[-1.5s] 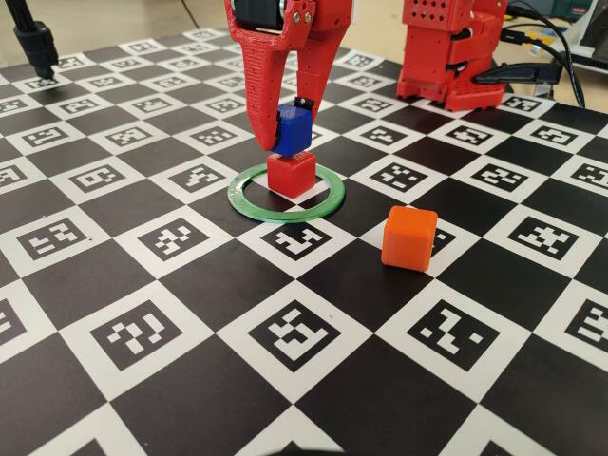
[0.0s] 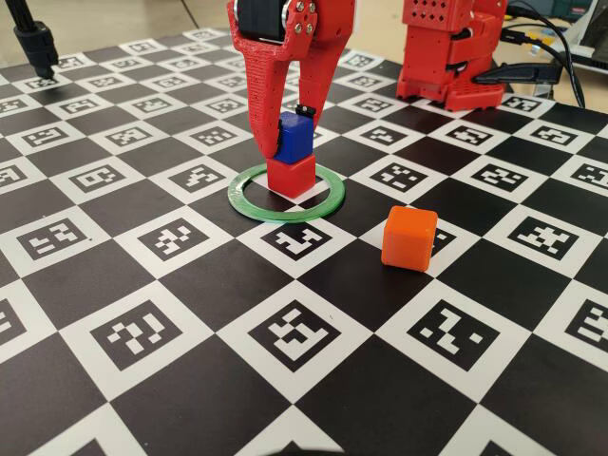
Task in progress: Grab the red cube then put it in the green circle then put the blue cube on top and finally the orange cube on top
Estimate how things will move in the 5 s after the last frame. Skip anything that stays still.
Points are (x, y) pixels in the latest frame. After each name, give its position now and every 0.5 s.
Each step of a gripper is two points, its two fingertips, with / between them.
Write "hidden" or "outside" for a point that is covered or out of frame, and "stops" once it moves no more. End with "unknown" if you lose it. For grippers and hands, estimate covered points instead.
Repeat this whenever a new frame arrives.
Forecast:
red robot gripper: (270, 158)/(306, 134) (263, 162)/(313, 134) (257, 166)/(321, 135) (256, 83)/(322, 71) (255, 0)/(323, 8) (345, 44)/(411, 40) (434, 87)/(499, 72) (431, 152)/(495, 128) (409, 213)/(474, 179) (389, 264)/(454, 223) (380, 274)/(444, 231)

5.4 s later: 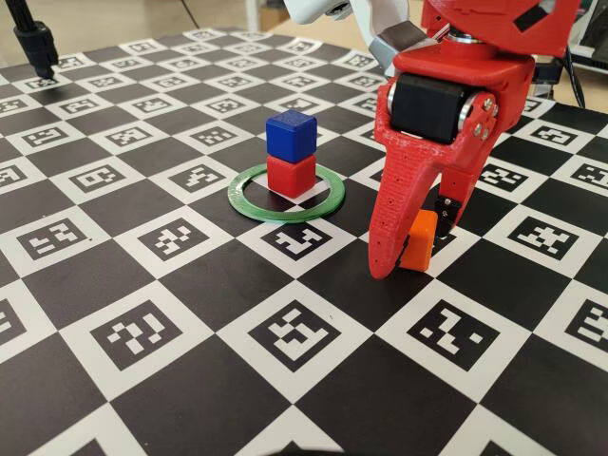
orange cube: (409, 238) (409, 238) (409, 238) (409, 238) (409, 238) (409, 238) (408, 237) (401, 167) (368, 63) hidden hidden
red robot gripper: (379, 278)/(442, 237) (379, 284)/(433, 239) (383, 291)/(424, 241) (399, 294)/(415, 241) (406, 295)/(412, 241) (408, 289)/(411, 241) (410, 279)/(411, 240) (403, 204)/(408, 177) (363, 94)/(385, 78) outside outside

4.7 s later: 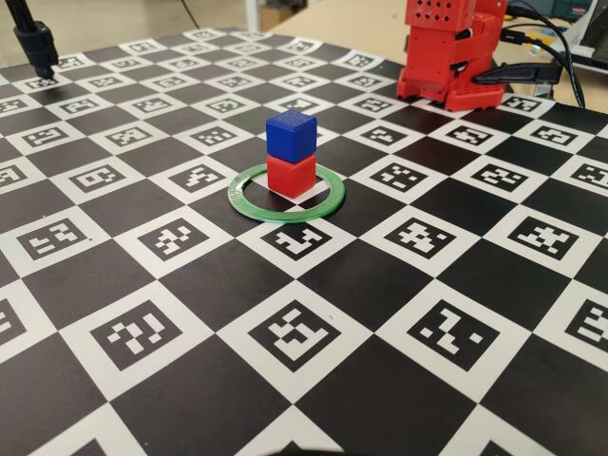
orange cube: hidden hidden (280, 60) (280, 76) (286, 81) (293, 88) (295, 94) (296, 97) stops
red robot gripper: outside outside (256, 84)/(304, 79) (258, 100)/(304, 93) (267, 106)/(311, 97) (276, 113)/(318, 103) (280, 120)/(321, 108) (281, 123)/(322, 110) (266, 133)/(323, 116) (249, 124)/(324, 111) (252, 71)/(329, 71)

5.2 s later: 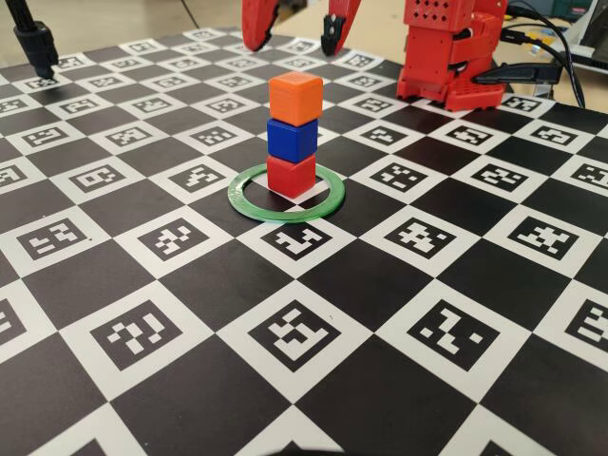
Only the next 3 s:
red robot gripper: (253, 50)/(331, 55) outside (317, 24)/(314, 16) (330, 93)/(327, 88) (332, 106)/(329, 104) (357, 119)/(351, 118) (360, 119)/(353, 119)

